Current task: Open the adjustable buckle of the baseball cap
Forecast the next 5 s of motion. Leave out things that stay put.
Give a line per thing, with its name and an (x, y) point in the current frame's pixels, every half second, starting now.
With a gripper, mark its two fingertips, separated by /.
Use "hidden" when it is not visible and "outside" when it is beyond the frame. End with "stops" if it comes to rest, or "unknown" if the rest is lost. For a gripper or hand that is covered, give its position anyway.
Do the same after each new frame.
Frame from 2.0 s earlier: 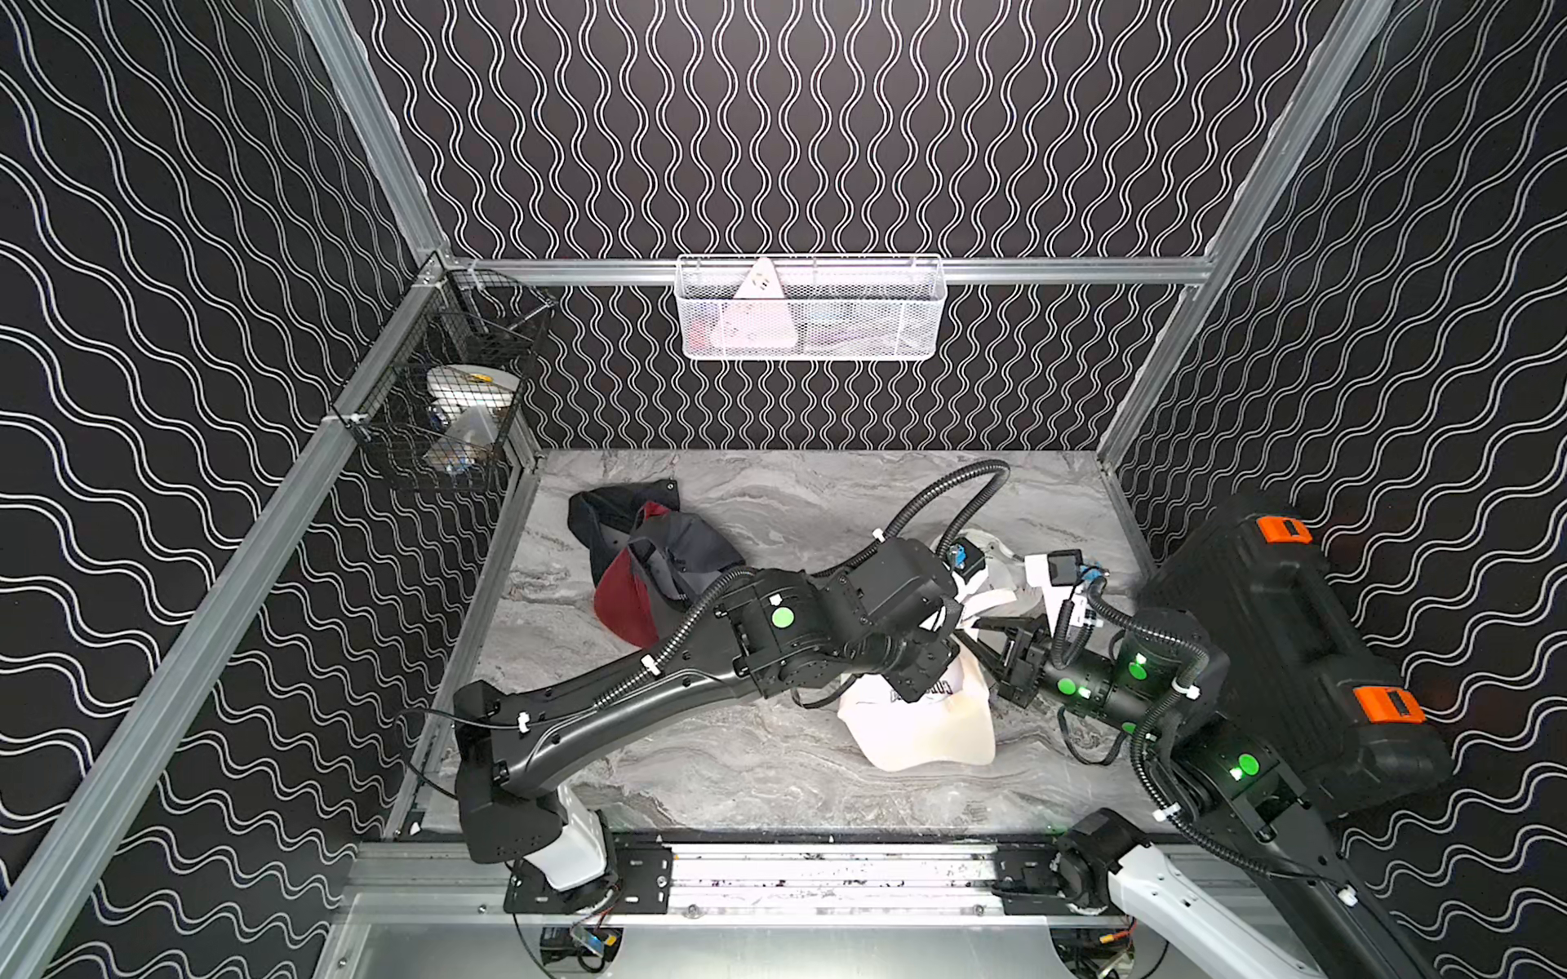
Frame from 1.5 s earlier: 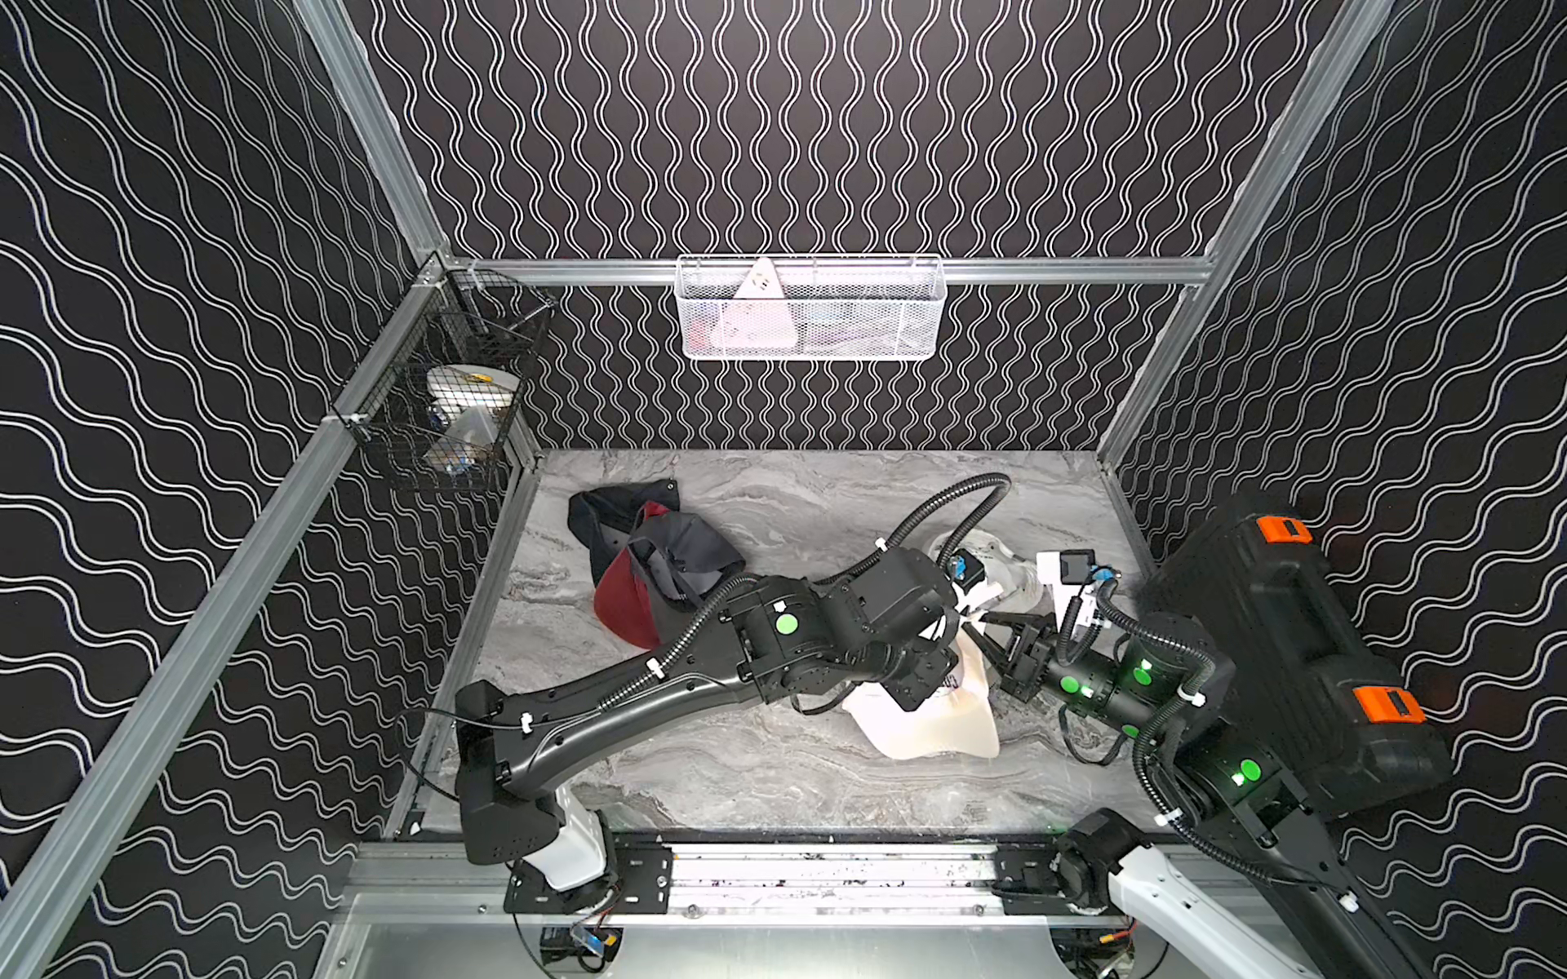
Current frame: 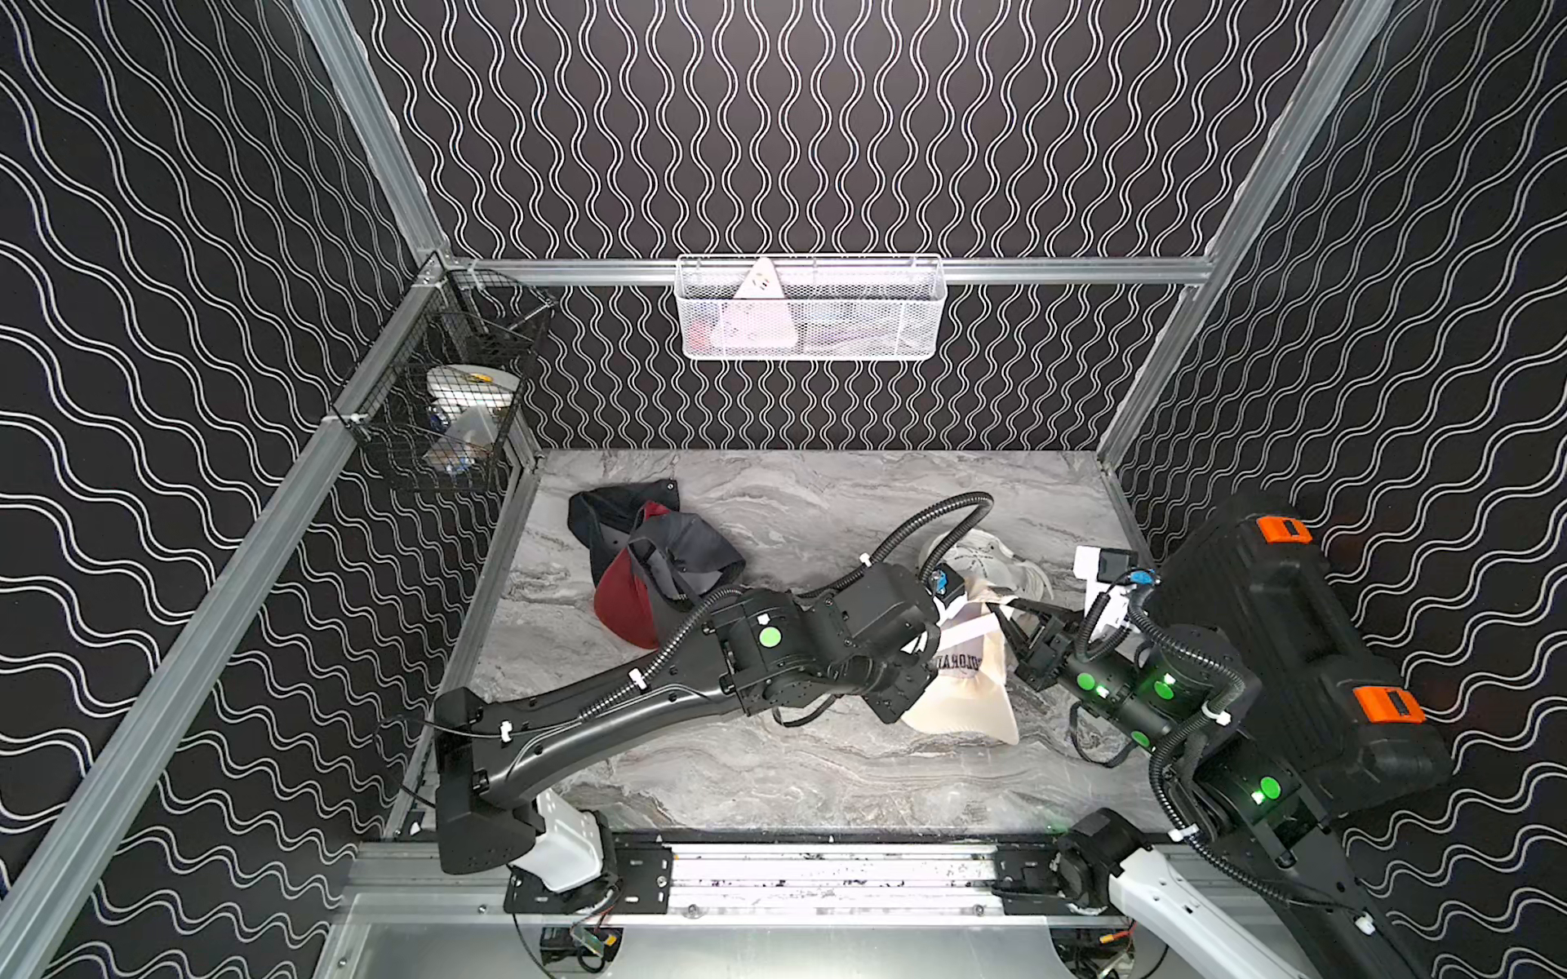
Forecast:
cream baseball cap with lettering: (955, 671) (921, 672) (886, 668) (848, 642) (803, 611) (750, 577) (702, 552) (705, 557) stops
robot's left gripper: (915, 663)/(918, 665) (915, 616)/(918, 618) (878, 587)/(880, 589) (840, 553)/(842, 554) (784, 509)/(786, 510) (698, 473)/(701, 474) (640, 444)/(642, 444) (622, 461)/(638, 456) (704, 459)/(731, 459) (825, 528)/(851, 538) (885, 572)/(910, 583)
robot's right gripper: (990, 597)/(991, 597) (960, 615)/(961, 614) (938, 631)/(952, 629) (941, 632)/(956, 629) (945, 636)/(960, 634) (948, 635)/(964, 632) (946, 635)/(963, 633) (949, 639)/(965, 636) (947, 638)/(964, 636) (975, 627)/(994, 626) (1006, 631)/(1029, 633)

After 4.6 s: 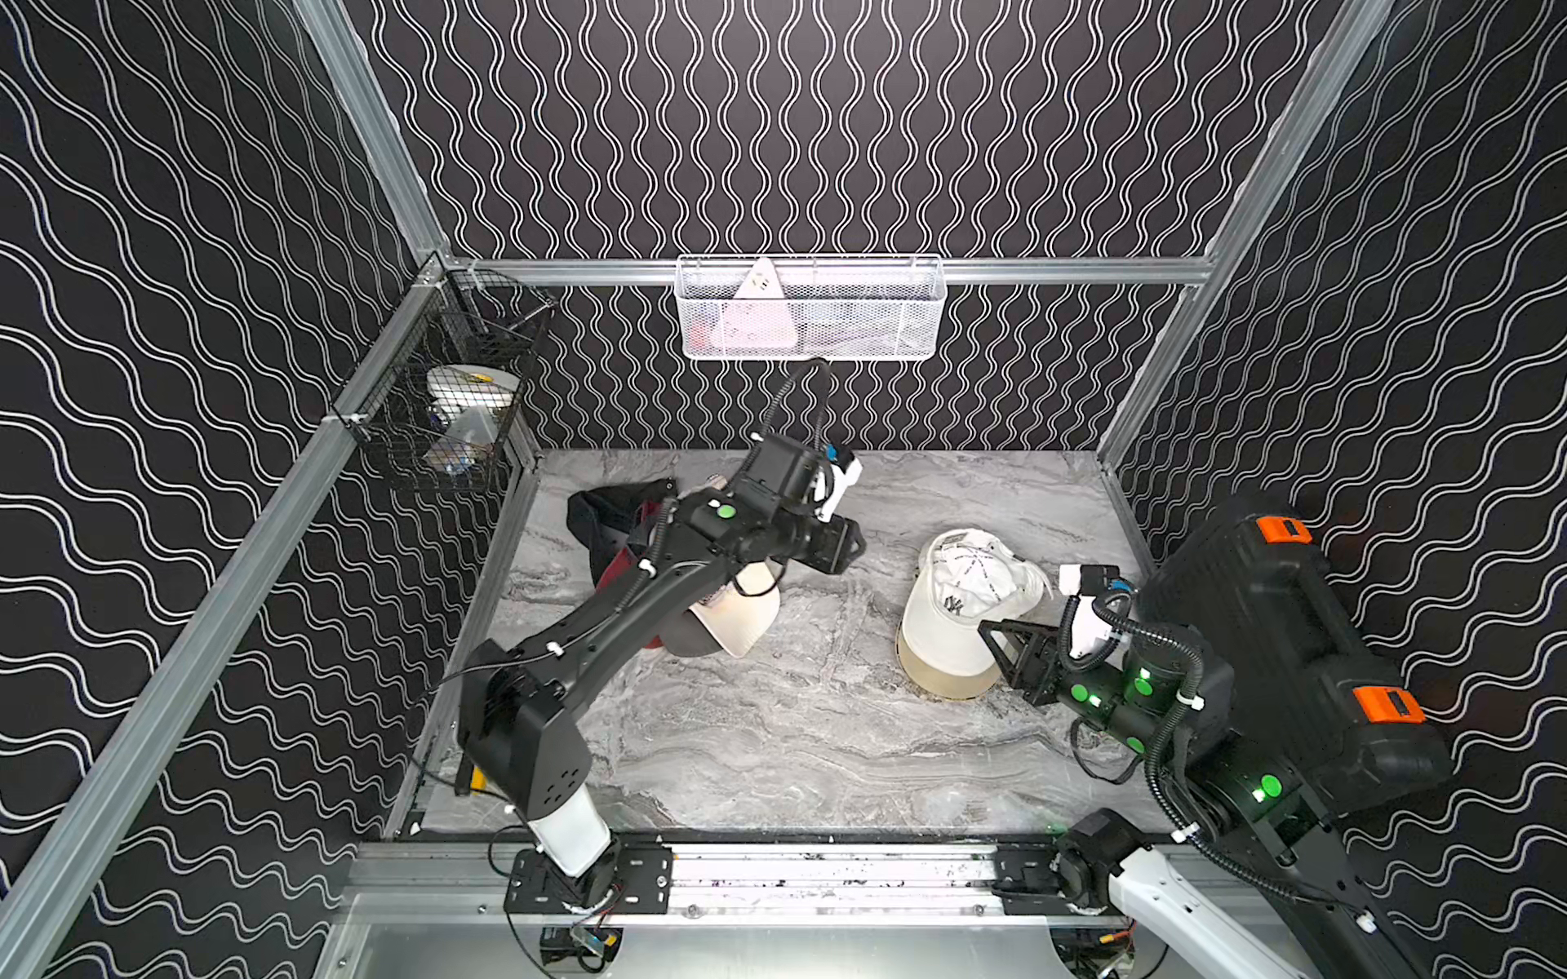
white baseball cap with NY logo: (970, 600) (970, 600) (970, 600) (970, 600) (972, 598) (968, 587) (965, 576) (932, 573) (910, 573) (907, 577) (914, 589)
robot's left gripper: (839, 538)/(865, 548) (889, 573)/(914, 584) (896, 584)/(920, 593) (902, 592)/(921, 598) (916, 595)/(919, 596) (918, 582)/(921, 583) (911, 569)/(914, 570) (871, 569)/(874, 571) (845, 573)/(848, 575) (837, 577)/(840, 579) (845, 588)/(848, 591)
robot's right gripper: (980, 625)/(1001, 625) (1007, 632)/(1031, 634) (1009, 636)/(1035, 637) (1009, 639)/(1036, 640) (1010, 639)/(1038, 640) (1011, 639)/(1039, 640) (1010, 635)/(1038, 636) (1001, 625)/(1033, 631) (1012, 614)/(1037, 628) (999, 600)/(1011, 616) (998, 586)/(1006, 603)

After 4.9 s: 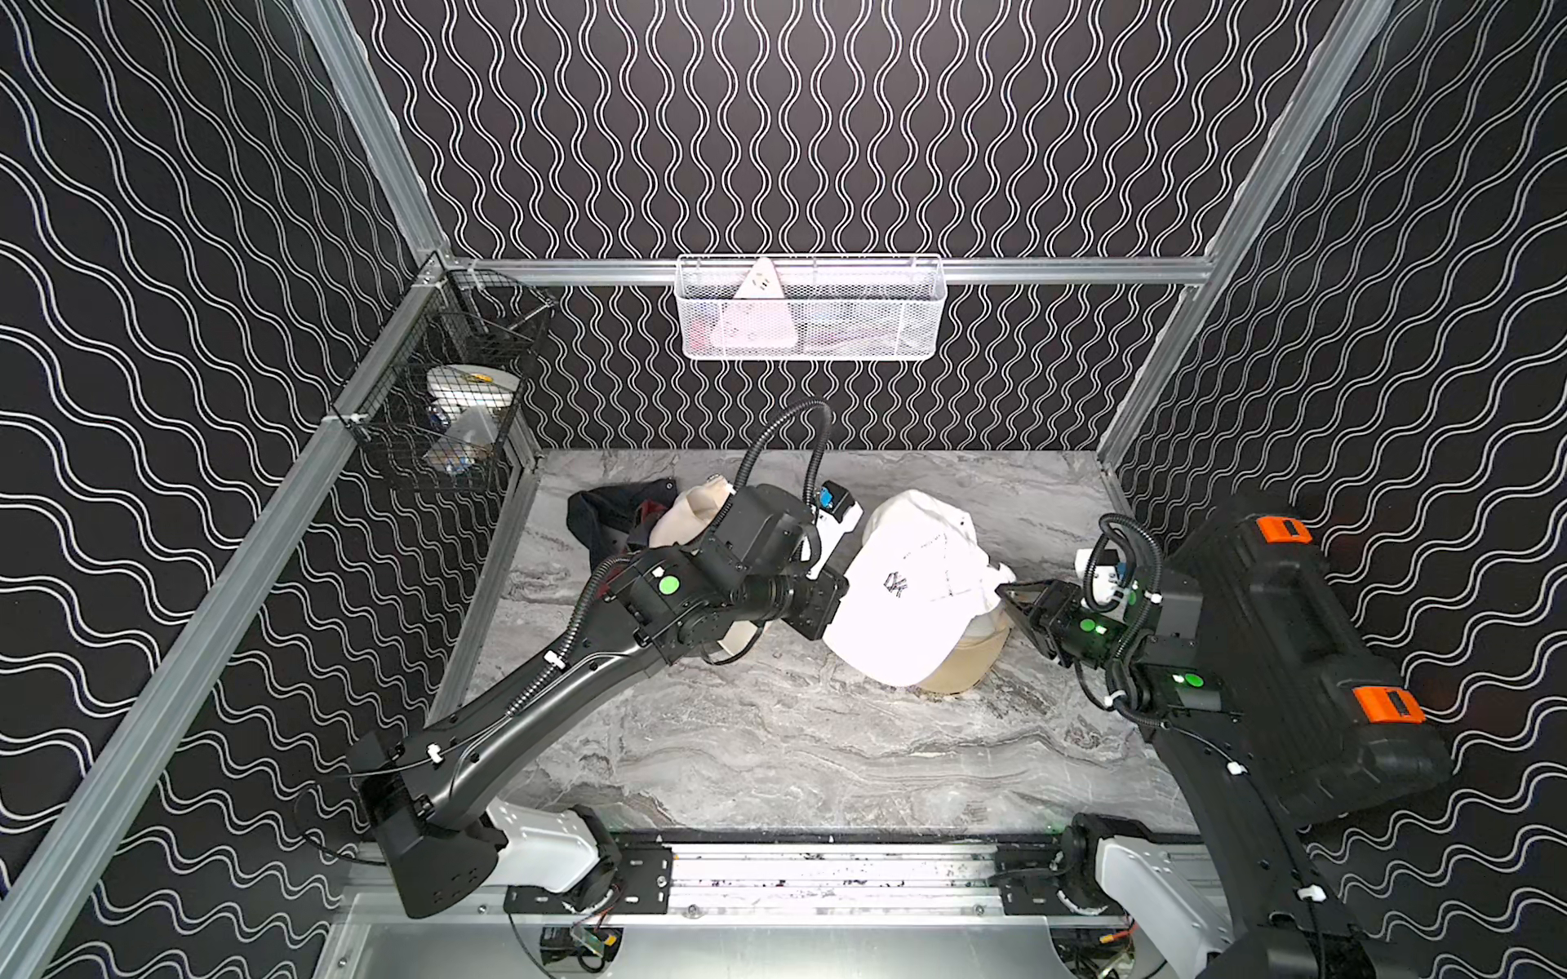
white baseball cap with NY logo: (913, 587) (919, 598) (921, 607) (923, 617) (956, 610) (982, 611) (911, 695) (874, 724) (891, 690) (895, 699) (894, 707)
robot's left gripper: (843, 586)/(847, 589) (853, 597)/(856, 599) (856, 605)/(859, 608) (850, 615)/(854, 617) (851, 620)/(862, 630) (866, 609)/(880, 622) (891, 582)/(911, 600) (909, 591)/(931, 610) (921, 608)/(930, 615) stops
robot's right gripper: (998, 588)/(1006, 605) (999, 579)/(1006, 595) (997, 578)/(1004, 591) (1001, 583)/(1002, 584) (1007, 575)/(1008, 576) (994, 581)/(995, 581) (912, 627)/(913, 626) (891, 641)/(892, 640) stops

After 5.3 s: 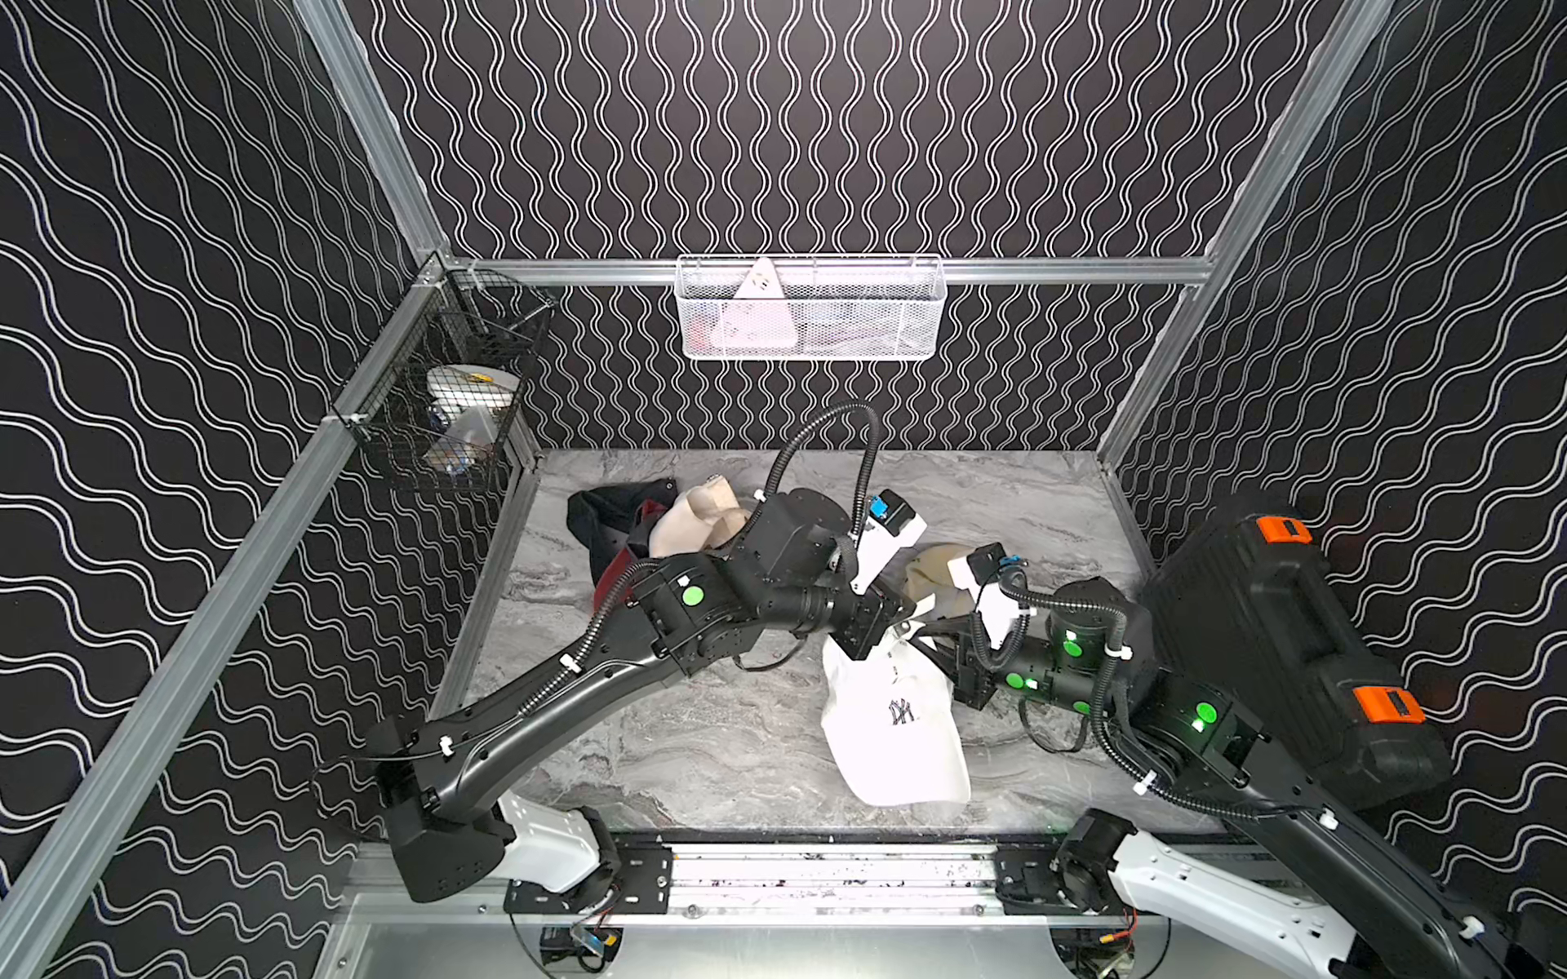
white baseball cap with NY logo: (891, 712) (895, 704) (899, 696) (900, 688) (905, 684) (903, 684) (901, 679) (902, 682) stops
robot's left gripper: (912, 608)/(914, 610) (902, 613)/(904, 616) (870, 602)/(887, 619) (865, 609)/(887, 631) (885, 601)/(911, 629) (901, 610)/(912, 622) (903, 615)/(906, 617) (904, 621)/(906, 623) (909, 628)/(912, 631) (918, 634)/(920, 636) (922, 645)/(924, 648)

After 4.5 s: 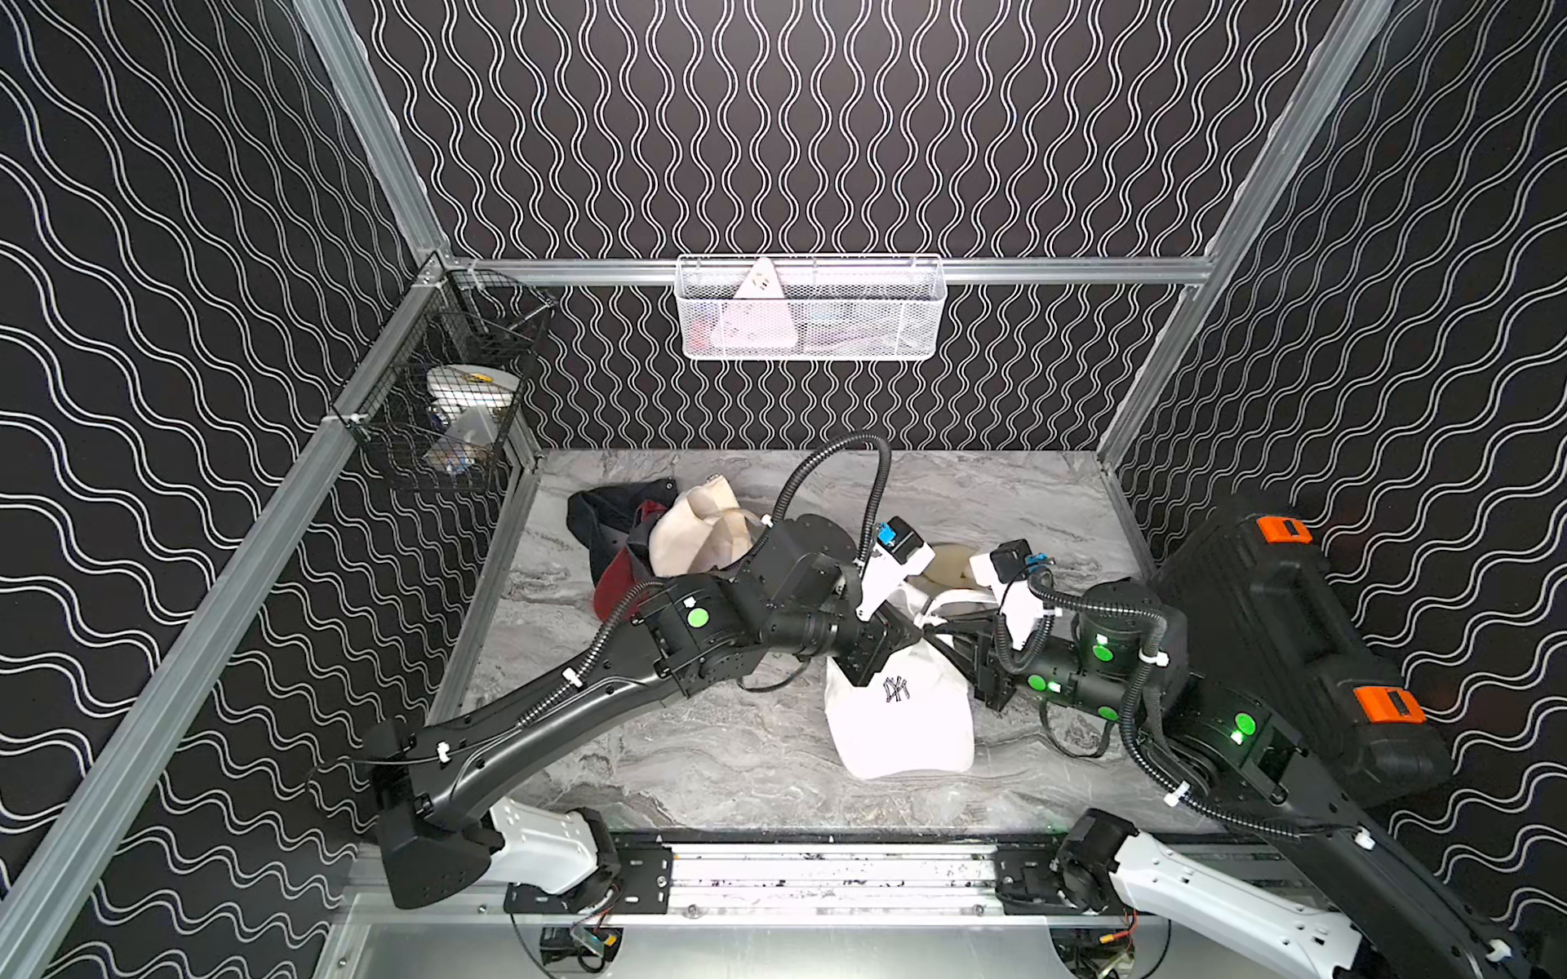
white baseball cap with NY logo: (899, 693) (908, 694) (917, 694) (925, 694) (934, 688) (944, 683) (954, 677) (960, 676) (948, 691) (915, 703) (890, 666)
robot's left gripper: (918, 634)/(920, 636) (922, 645)/(924, 648) (919, 653)/(922, 656) (919, 658)/(921, 661) (918, 663)/(920, 666) (916, 665)/(918, 668) (914, 667)/(916, 670) (909, 670)/(911, 672) (914, 663)/(916, 665) (930, 633)/(932, 636) (915, 586)/(918, 589)
robot's right gripper: (923, 630)/(928, 626) (928, 631)/(929, 629) (940, 624)/(941, 623) (952, 620)/(954, 619) (962, 616)/(963, 616) (976, 612)/(978, 612) (989, 607)/(991, 606) (1000, 605)/(1002, 604) (996, 612)/(997, 612) (961, 637)/(963, 637) (938, 646)/(966, 639)

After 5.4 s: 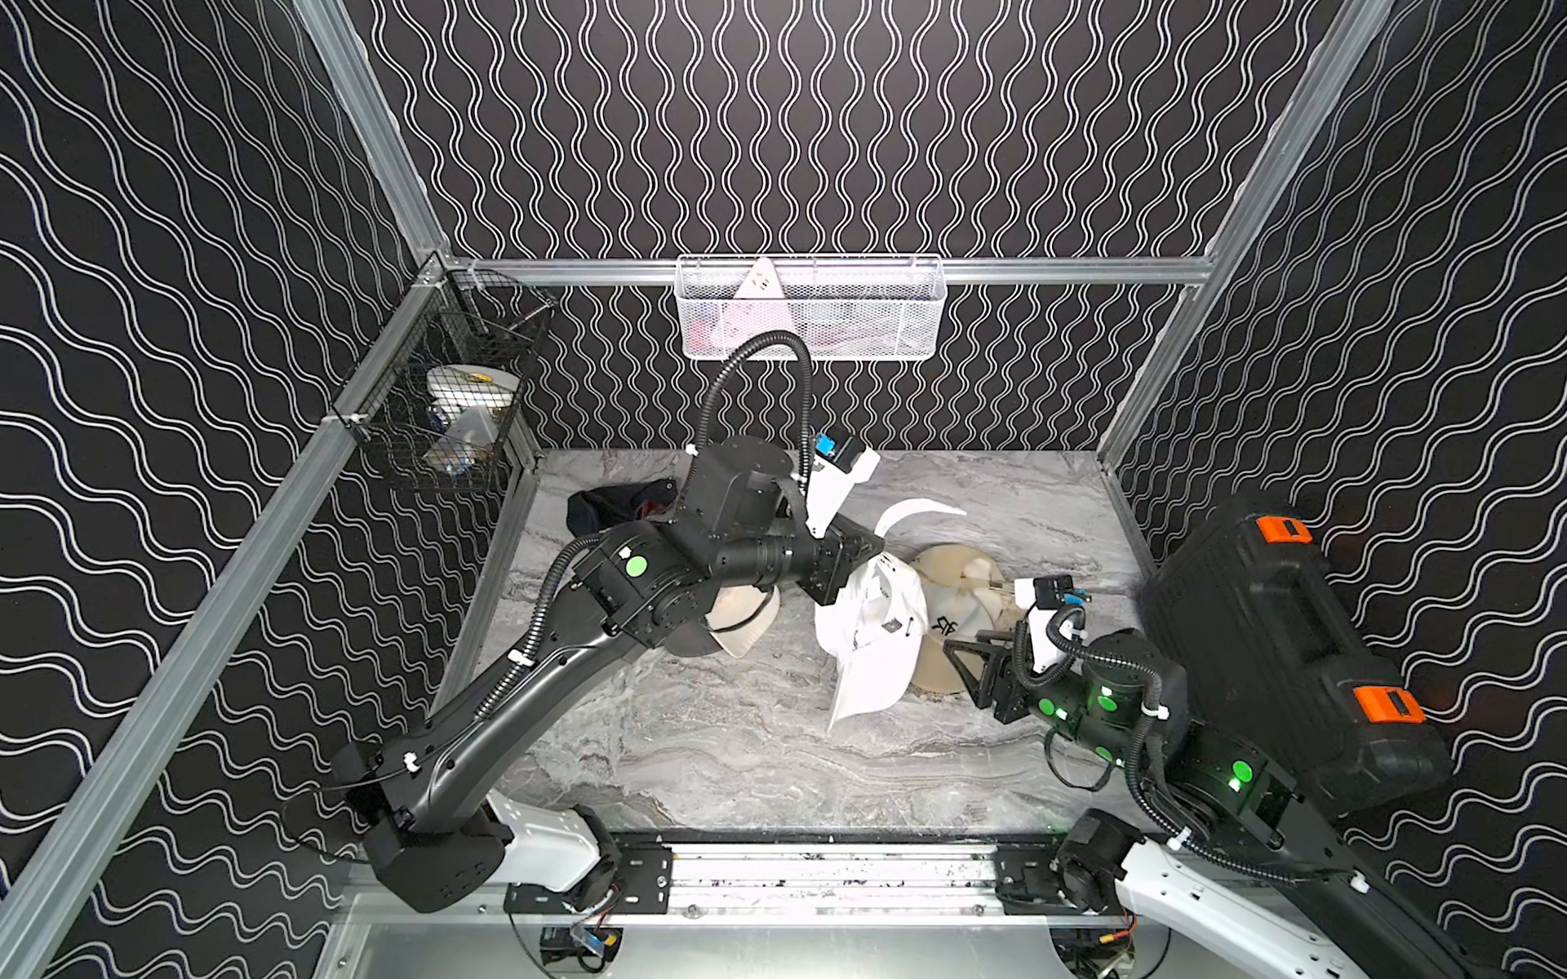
white baseball cap with NY logo: (872, 627) (834, 606) (824, 592) (794, 578) (752, 560) (720, 558) (713, 563) stops
robot's left gripper: (879, 542)/(882, 544) (850, 519)/(852, 520) (829, 503)/(831, 505) (799, 488)/(802, 489) (750, 468)/(752, 468) (686, 461)/(688, 461) (642, 475)/(644, 473) (621, 481)/(642, 464) (673, 469)/(704, 458) (743, 515)/(778, 516) (780, 588)/(816, 597)

